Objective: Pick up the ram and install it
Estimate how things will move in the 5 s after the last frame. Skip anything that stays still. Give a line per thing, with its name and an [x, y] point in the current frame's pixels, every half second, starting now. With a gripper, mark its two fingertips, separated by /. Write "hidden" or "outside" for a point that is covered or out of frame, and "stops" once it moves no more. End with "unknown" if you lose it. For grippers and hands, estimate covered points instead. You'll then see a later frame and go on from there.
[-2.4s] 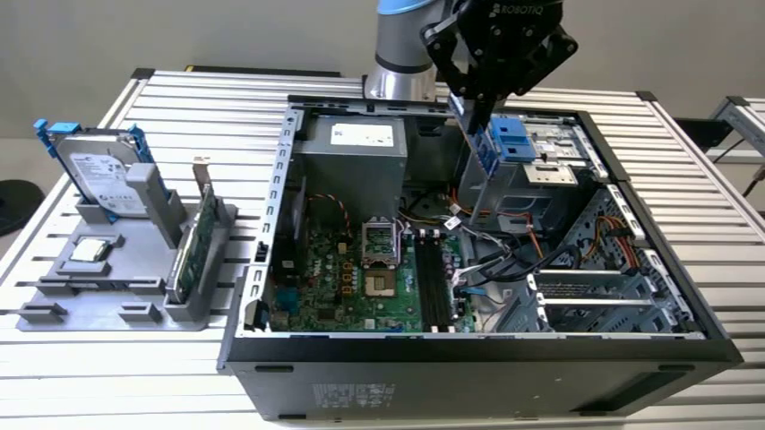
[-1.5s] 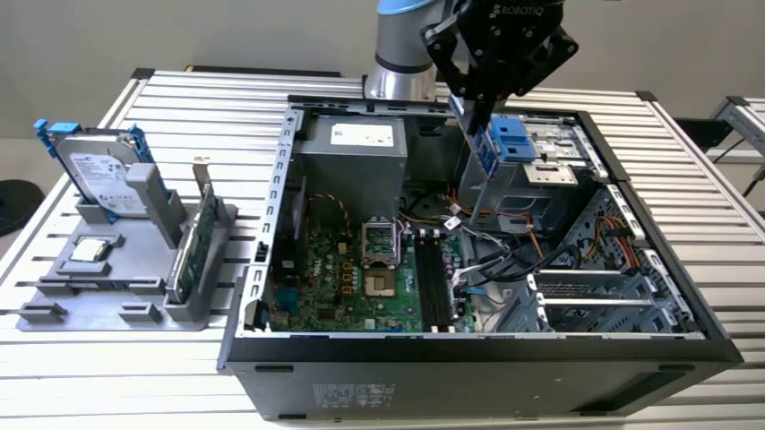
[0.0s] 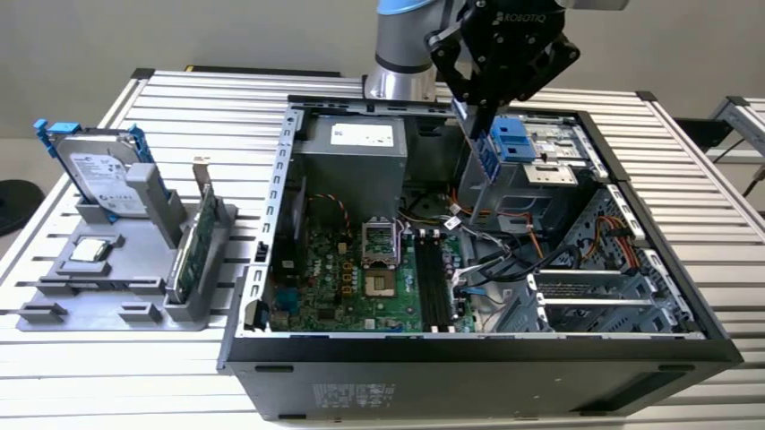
blue RAM stick: [476, 140] [476, 142] [476, 143] [476, 145] [476, 148] [476, 150] [476, 152] stops
gripper: [474, 132]/[474, 132] [474, 134]/[474, 134] [474, 135]/[474, 135] [473, 138]/[473, 138] [473, 142]/[473, 142] [473, 143]/[473, 143] [473, 144]/[473, 144] stops

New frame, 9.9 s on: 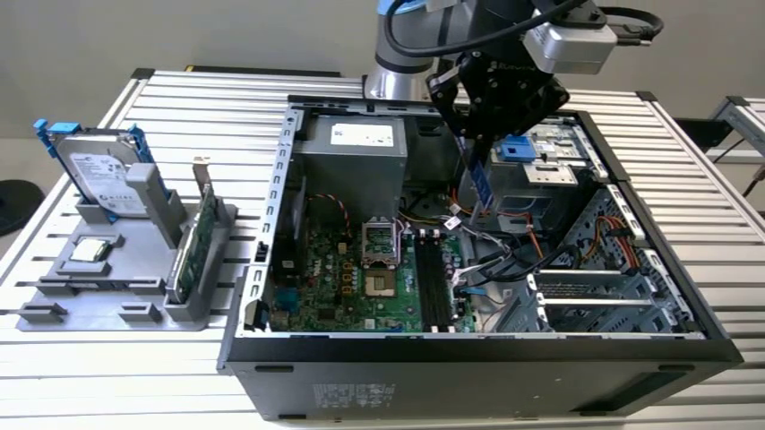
blue RAM stick: [475, 171] [475, 173] [475, 175] [475, 177] [475, 178] [474, 181] [474, 182] stops
gripper: [472, 162]/[472, 162] [471, 164]/[471, 164] [471, 167]/[471, 167] [471, 168]/[471, 168] [470, 170]/[470, 170] [470, 171]/[470, 171] [470, 173]/[470, 173] stops

